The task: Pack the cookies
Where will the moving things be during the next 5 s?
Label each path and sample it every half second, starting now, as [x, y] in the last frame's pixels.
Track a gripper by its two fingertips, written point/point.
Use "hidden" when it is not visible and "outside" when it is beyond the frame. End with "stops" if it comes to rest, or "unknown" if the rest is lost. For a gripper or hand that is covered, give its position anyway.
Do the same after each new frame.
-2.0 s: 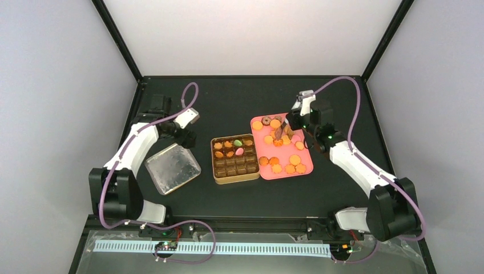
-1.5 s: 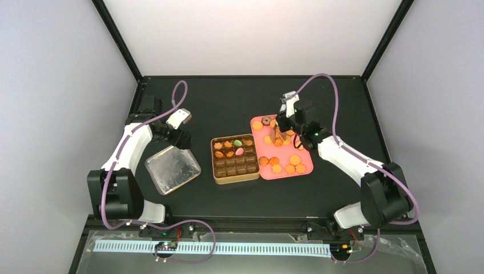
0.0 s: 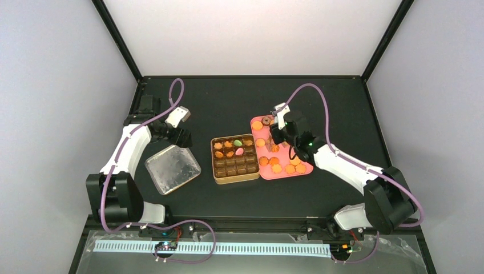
orange swirl cookie: [275, 148] [273, 149] [271, 143] [254, 145] [250, 147] [249, 150] stops
metal tongs: [274, 136] [273, 137] [272, 132] [254, 135] [251, 137] [250, 137] [248, 135] [245, 137] [249, 136] [256, 139] [271, 149]
right gripper: [272, 139]/[278, 143] [271, 140]/[278, 144] [270, 136]/[276, 141] [253, 138]/[259, 144] [249, 140]/[255, 145] [248, 140]/[254, 145] [247, 138]/[253, 143] [244, 141]/[250, 146] [246, 140]/[252, 145] [254, 144]/[260, 149] [267, 154]/[273, 159]

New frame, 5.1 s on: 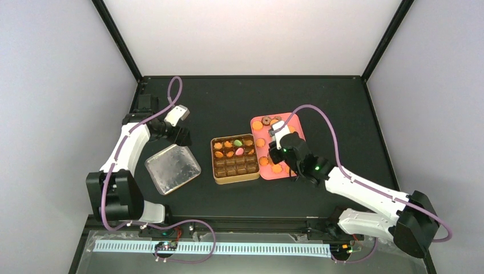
orange flower-shaped cookie: [277, 168] [275, 168] [278, 172] [279, 171] [268, 158] [236, 155] [219, 162] stops
metal tongs: [275, 151] [276, 154] [278, 157] [279, 157] [270, 145] [237, 143] [225, 146] [237, 143] [250, 140] [262, 136] [269, 142]
right gripper: [271, 157]/[277, 161] [272, 160]/[278, 165] [275, 163]/[281, 167] [277, 163]/[283, 168] [268, 148]/[274, 155] [235, 144]/[242, 151] [223, 148]/[230, 155] [235, 144]/[242, 151] [247, 141]/[254, 148] [259, 137]/[266, 144] [266, 143]/[273, 149]

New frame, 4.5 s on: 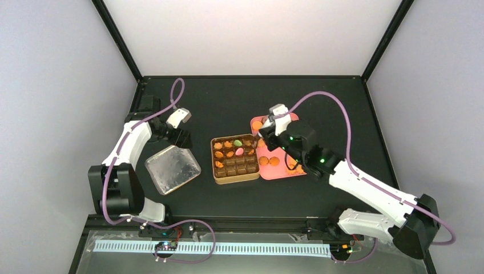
metal tongs: [263, 136] [269, 142] [275, 148] [278, 149] stops
right gripper: [260, 137]/[267, 144] [266, 144]/[273, 149] [271, 150]/[278, 154] [275, 152]/[281, 156] stops

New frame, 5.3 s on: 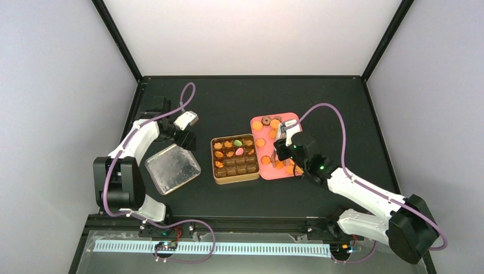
round orange cookie: [279, 164] [280, 164] [281, 164] [281, 164] [278, 165] [277, 162] [271, 156] [243, 157] [232, 161] stops
metal tongs: [279, 151] [280, 151] [281, 151] [281, 151] [279, 152] [278, 149] [272, 142] [243, 144] [229, 147] [227, 146] [230, 140]
right gripper: [276, 154]/[282, 159] [277, 154]/[283, 159] [278, 154]/[284, 159] [278, 154]/[284, 158] [277, 154]/[283, 159] [276, 152]/[282, 157] [271, 145]/[277, 152] [242, 146]/[248, 153] [228, 150]/[234, 156] [227, 148]/[233, 155] [230, 144]/[236, 150]

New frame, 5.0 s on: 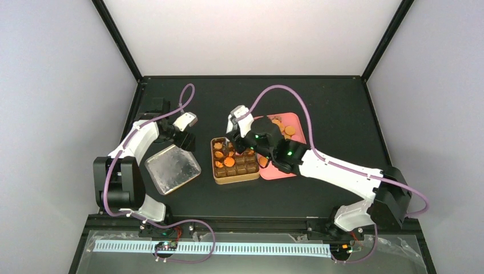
metal tongs: [231, 140] [221, 149] [219, 148] [224, 145] [226, 145] [223, 147] [222, 148] [224, 146] [227, 145] [229, 144] [246, 139]
right gripper: [231, 144]/[237, 150] [221, 154]/[228, 160] [219, 154]/[226, 160] [223, 151]/[229, 157] [224, 150]/[231, 156] [222, 152]/[229, 158] [222, 153]/[228, 159] [223, 152]/[230, 158] [226, 150]/[232, 156] [228, 149]/[234, 155] [244, 143]/[250, 149]

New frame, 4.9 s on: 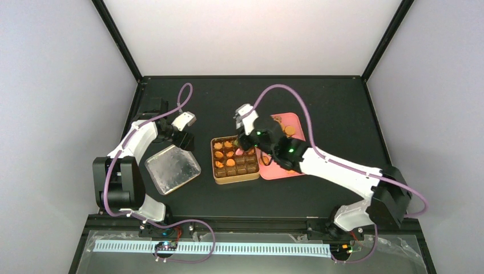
round orange cookie: [263, 160] [263, 160] [263, 160] [264, 160] [264, 160] [269, 160] [273, 159] [273, 159] [273, 155] [270, 148] [245, 160]
metal tongs: [242, 138] [271, 145] [268, 146] [267, 146] [270, 147] [275, 148] [276, 148] [275, 148] [275, 144] [273, 138] [245, 148]
right gripper: [240, 142]/[246, 148] [269, 145]/[276, 151] [267, 146]/[274, 151] [266, 147]/[273, 151] [268, 149]/[274, 154] [273, 150]/[279, 156] [274, 151]/[281, 156] [272, 151]/[279, 156] [273, 147]/[280, 153] [272, 140]/[278, 148] [245, 150]/[251, 156]

